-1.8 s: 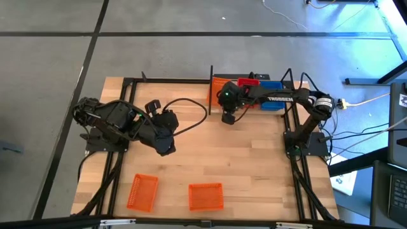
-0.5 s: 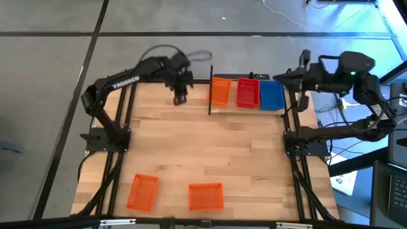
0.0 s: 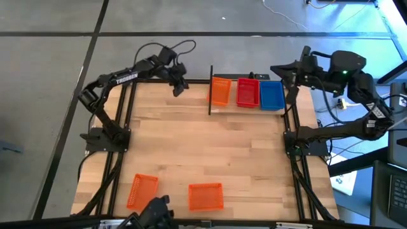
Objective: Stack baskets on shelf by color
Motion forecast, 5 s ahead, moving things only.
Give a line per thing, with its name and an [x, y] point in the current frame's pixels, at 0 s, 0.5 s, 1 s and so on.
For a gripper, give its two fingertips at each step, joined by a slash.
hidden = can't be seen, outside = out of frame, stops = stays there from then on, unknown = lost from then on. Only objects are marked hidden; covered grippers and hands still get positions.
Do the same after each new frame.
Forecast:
robot's left gripper: [188, 86]/[189, 87] [199, 93]/[199, 95] [205, 98]/[206, 100] [210, 98]/[211, 100] [205, 97]/[205, 99] [187, 110]/[187, 112] [167, 139]/[167, 142] [160, 152]/[160, 156] stops
robot's right gripper: [270, 68]/[270, 68] [261, 67]/[261, 67] [262, 66]/[262, 66] [262, 67]/[262, 67] [267, 74]/[267, 74] [253, 111]/[253, 111] [240, 164]/[240, 164] [224, 183]/[222, 176] [213, 188]/[212, 182] [211, 187]/[210, 181] [211, 185]/[210, 182]

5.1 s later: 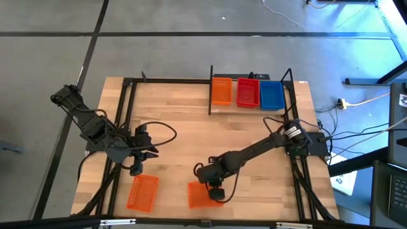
orange plastic basket: [205, 194] [203, 153] [211, 95] [230, 60] [229, 66] [227, 73] [225, 77] [223, 81] [221, 82] [221, 86] [221, 87]
robot's left gripper: [159, 154]/[158, 157] [157, 155]/[157, 158] [163, 137]/[163, 140] [165, 101]/[166, 104] [165, 80]/[167, 82] stops
robot's right gripper: [210, 183]/[210, 182] [215, 145]/[215, 145] [225, 97]/[225, 97] [243, 65]/[243, 65] [242, 61]/[242, 61] [233, 76]/[233, 76] [236, 81]/[236, 81] [232, 87]/[232, 87] [230, 88]/[232, 88] [229, 86]/[232, 86] [222, 88]/[225, 88]

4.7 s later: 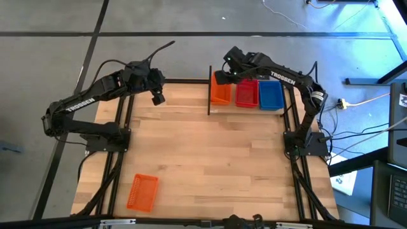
robot's left gripper: [166, 78]/[167, 81] [166, 78]/[167, 80] [166, 78]/[167, 80] [166, 78]/[167, 80] [166, 78]/[167, 80] [166, 78]/[167, 80] [166, 78]/[167, 81] [162, 83]/[163, 85] [146, 130]/[146, 133] [141, 158]/[140, 160] [147, 170]/[146, 173]
robot's right gripper: [225, 82]/[227, 82] [223, 92]/[226, 92] [226, 93]/[228, 93] [229, 94]/[232, 94] [219, 79]/[222, 78] [214, 83]/[216, 82] [214, 89]/[217, 88] [214, 81]/[216, 79] [212, 97]/[212, 93] [215, 130]/[215, 126] [216, 140]/[215, 136]

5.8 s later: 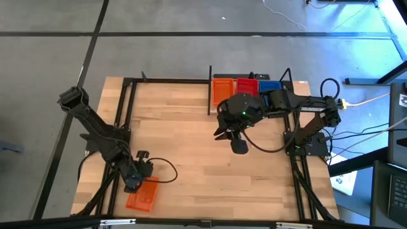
orange plastic basket: [142, 193] [142, 194] [142, 194] [142, 192] [144, 190] [179, 122] [205, 93] [207, 90] stops
robot's left gripper: [147, 176]/[146, 179] [148, 176]/[147, 179] [147, 177]/[146, 180] [146, 175]/[146, 178] [148, 177]/[148, 177] [173, 113]/[173, 113] [195, 77]/[195, 77] [198, 74]/[198, 74] [198, 74]/[198, 74] [199, 75]/[199, 75] [202, 76]/[202, 76]
robot's right gripper: [216, 139]/[215, 135] [216, 139]/[215, 135] [216, 139]/[215, 135] [216, 139]/[215, 135] [219, 138]/[218, 134] [234, 119]/[234, 115] [229, 103]/[231, 99] [223, 100]/[224, 98] [219, 98]/[221, 92] [219, 91]/[224, 84] [217, 87]/[222, 81]

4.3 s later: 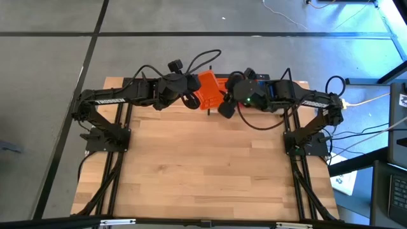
orange plastic basket: [208, 90] [208, 91] [209, 92] [214, 88] [221, 81] [229, 73] [227, 82] [225, 85] stops
robot's left gripper: [198, 74]/[198, 74] [200, 74]/[200, 74] [202, 76]/[202, 77] [202, 74]/[204, 78] [198, 68]/[200, 73] [179, 62]/[182, 65] [177, 61]/[180, 65] [181, 69]/[184, 73] stops
robot's right gripper: [220, 90]/[225, 83] [217, 90]/[222, 83] [218, 85]/[218, 84] [218, 84]/[218, 84] [224, 79]/[224, 79] [237, 70]/[237, 70] [233, 83]/[233, 83] [232, 86]/[232, 86] [230, 87]/[230, 87] [227, 86]/[229, 86] [232, 85]/[234, 85]

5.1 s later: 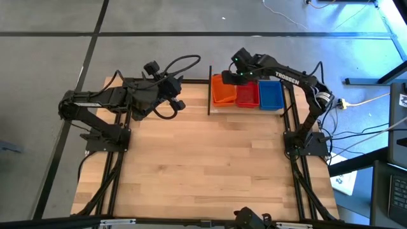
robot's left gripper: [180, 70]/[183, 74] [180, 70]/[183, 74] [180, 70]/[183, 74] [180, 70]/[183, 74] [180, 70]/[183, 74] [180, 70]/[183, 74] [179, 69]/[182, 73] [169, 83]/[171, 87] [141, 104]/[141, 106] [121, 105]/[121, 105] [116, 110]/[116, 110]
robot's right gripper: [231, 84]/[233, 84] [229, 83]/[231, 83] [227, 88]/[230, 88] [226, 81]/[229, 81] [219, 89]/[222, 89] [225, 89]/[228, 89] [226, 86]/[228, 85] [238, 82]/[240, 80] [286, 98]/[286, 98] [310, 110]/[310, 110] [302, 117]/[302, 117]

